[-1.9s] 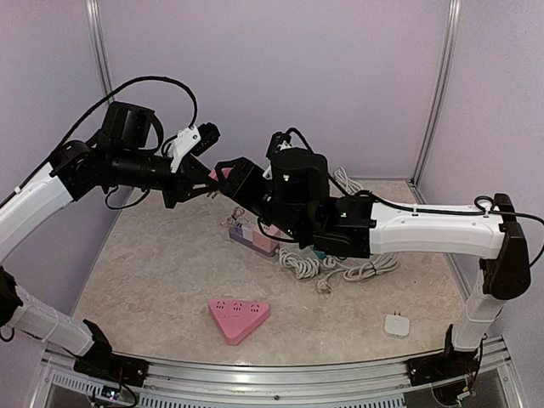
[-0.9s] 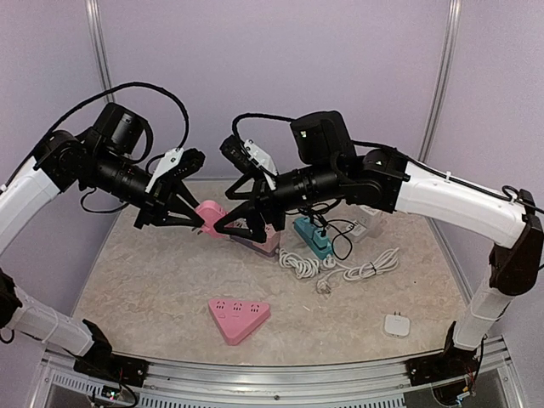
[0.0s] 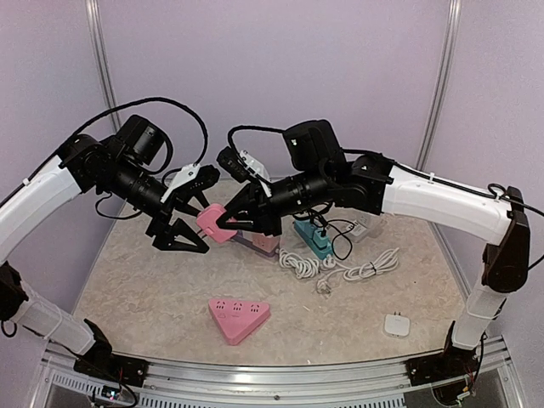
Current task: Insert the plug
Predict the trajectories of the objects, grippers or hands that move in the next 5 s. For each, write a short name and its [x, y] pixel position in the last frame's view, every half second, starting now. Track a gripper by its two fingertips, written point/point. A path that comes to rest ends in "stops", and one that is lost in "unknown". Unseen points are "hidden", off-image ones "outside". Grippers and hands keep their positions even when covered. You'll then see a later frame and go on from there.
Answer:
pink plug adapter: [217, 223] [218, 213] [228, 210] [230, 212] [232, 214] [236, 214] [248, 241] [254, 288] [262, 301] [239, 266] [219, 242]
robot's left gripper: [215, 219]/[207, 250] [216, 228]/[209, 250] [212, 225]/[206, 247] [221, 203]/[220, 234] [227, 205]/[228, 227] [218, 209]/[218, 234] [209, 263]/[207, 289] [198, 271]/[195, 295] [206, 290]/[200, 316] [213, 245]/[203, 278] [193, 197]/[176, 243]
robot's right gripper: [220, 221]/[221, 217] [223, 210]/[224, 206] [232, 209]/[234, 205] [238, 212]/[240, 208] [236, 213]/[237, 209] [237, 213]/[238, 209] [254, 235]/[256, 232] [245, 295]/[247, 294] [266, 294]/[269, 295] [242, 266]/[243, 265] [217, 236]/[218, 232]

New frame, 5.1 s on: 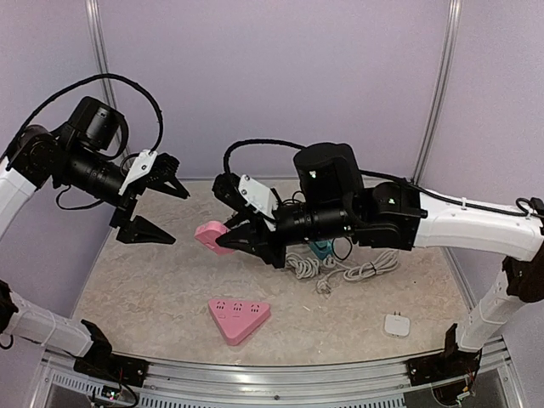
pink plug adapter: [215, 237] [206, 241] [201, 236] [201, 234] [204, 224] [221, 189] [214, 222] [215, 220] [212, 209] [224, 221] [242, 240]
robot's left gripper: [187, 196]/[174, 241] [165, 169]/[170, 201] [199, 200]/[205, 227] [194, 203]/[201, 225] [173, 198]/[184, 221] [163, 186]/[167, 223] [202, 197]/[196, 233] [205, 221]/[204, 225] [201, 206]/[200, 211] [201, 209]/[200, 215] [195, 231]/[195, 260]
robot's right gripper: [219, 240]/[220, 234] [209, 245]/[208, 239] [204, 239]/[202, 234] [204, 243]/[203, 238] [205, 237]/[205, 231] [227, 188]/[229, 182] [217, 222]/[218, 217] [216, 223]/[218, 214] [217, 221]/[225, 199] [207, 217]/[209, 214] [233, 219]/[236, 216]

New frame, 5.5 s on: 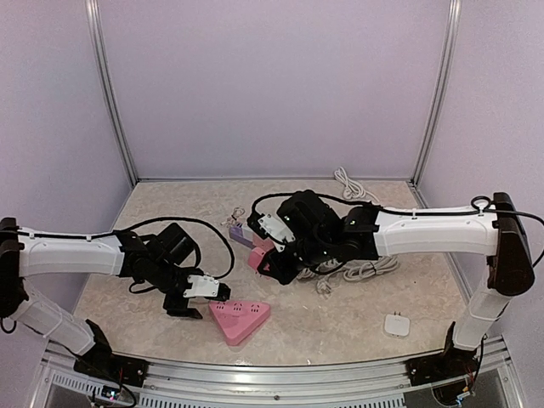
pink plug adapter: [261, 260] [272, 271] [287, 272] [280, 275] [237, 279] [238, 296] [239, 307] [239, 308] [240, 311] [241, 316] [243, 325]
pink triangular power strip: [239, 319] [251, 324] [261, 332] [261, 332] [261, 332] [261, 332] [261, 333] [260, 334] [260, 335] [263, 337] [267, 344]
robot's left gripper: [205, 292]/[200, 317] [235, 303]/[222, 325] [251, 313]/[234, 335] [219, 274]/[202, 308] [153, 231]/[159, 263] [155, 237]/[162, 266] [157, 240]/[163, 268] stops
robot's right gripper: [260, 269]/[263, 267] [272, 279]/[275, 276] [288, 280]/[291, 277] [284, 283]/[286, 279] [239, 284]/[239, 280] [239, 311]/[240, 307] [243, 315]/[243, 311] [242, 316]/[243, 312] [243, 317]/[243, 313] [241, 321]/[241, 316] [247, 330]/[247, 325]

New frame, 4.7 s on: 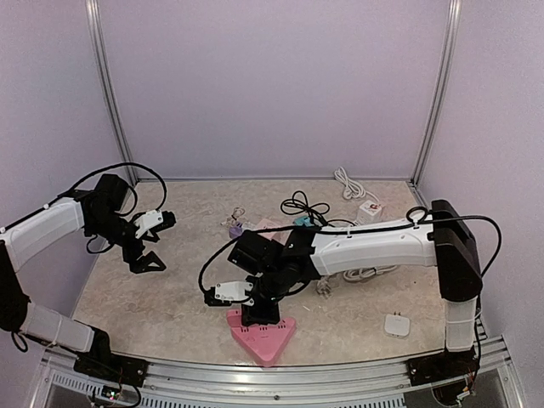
pink plug adapter: [241, 319] [243, 329] [244, 337] [244, 341] [244, 342] [246, 343] [243, 343] [238, 338] [232, 331] [231, 326] [232, 324]
pink triangular power strip: [264, 338] [267, 348] [267, 355] [267, 360] [267, 361] [268, 362] [265, 361] [259, 356] [253, 350] [252, 346] [252, 344]
robot's left gripper: [157, 240]/[164, 268] [162, 242]/[167, 270] [167, 244]/[171, 274] [170, 243]/[173, 274] [175, 245]/[176, 278] [195, 258]/[189, 289] [193, 258]/[189, 289] [191, 257]/[188, 289] [190, 255]/[187, 288] [190, 259]/[187, 291] [198, 272]/[192, 303]
robot's right gripper: [245, 324]/[245, 319] [248, 334]/[248, 330] [248, 340]/[248, 335] [248, 342]/[248, 337] [247, 346]/[247, 341] [248, 351]/[248, 345] [246, 351]/[246, 346] [239, 347]/[240, 341] [235, 338]/[236, 333] [236, 329]/[237, 324] [236, 330]/[237, 325]

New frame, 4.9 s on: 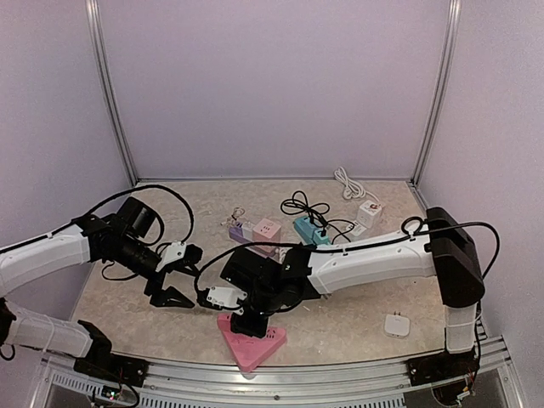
white plug adapter: [397, 326] [397, 326] [397, 326] [397, 326] [397, 326] [397, 326] [397, 326] [353, 311] [275, 286] [231, 276] [222, 277]
robot's left gripper: [199, 275]/[193, 306] [190, 260]/[188, 292] [190, 258]/[187, 292] [188, 256]/[185, 292] [189, 258]/[185, 296] [189, 259]/[185, 297] [189, 260]/[185, 298] [188, 262]/[184, 300] [154, 207]/[147, 255] [164, 223]/[142, 274] [222, 259]/[201, 289]
robot's right gripper: [236, 329]/[237, 325] [236, 330]/[237, 324] [239, 339]/[249, 303] [278, 279]/[310, 255] [373, 313]/[410, 309] [378, 319]/[408, 325] [374, 323]/[406, 328] [373, 322]/[392, 324] [273, 279]/[288, 272] [222, 294]/[232, 279] [220, 293]/[229, 277]

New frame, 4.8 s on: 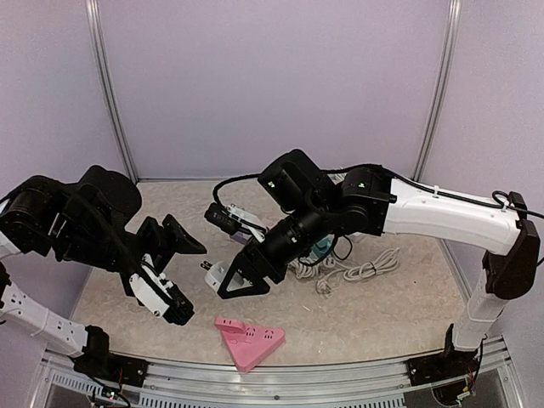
white plug adapter: [224, 277] [220, 278] [218, 221] [226, 202] [225, 187] [222, 175] [220, 168] [243, 184] [239, 229] [230, 221] [223, 205]
robot's left gripper: [204, 252]/[177, 288] [223, 276]/[217, 283] [218, 218]/[217, 225] [225, 197]/[223, 201] [224, 187]/[225, 195] [219, 175]/[219, 180] [219, 170]/[219, 174] [222, 175]/[212, 210] [212, 192]/[209, 235] [217, 229]/[216, 233] [210, 189]/[210, 195]
robot's right gripper: [221, 293]/[231, 278] [219, 291]/[227, 276] [245, 259]/[258, 238] [237, 221]/[248, 196] [246, 199]/[267, 194] [238, 170]/[252, 183] [225, 177]/[226, 179] [243, 192]/[246, 192] [249, 240]/[251, 234] [235, 241]/[236, 234] [230, 222]/[245, 183]

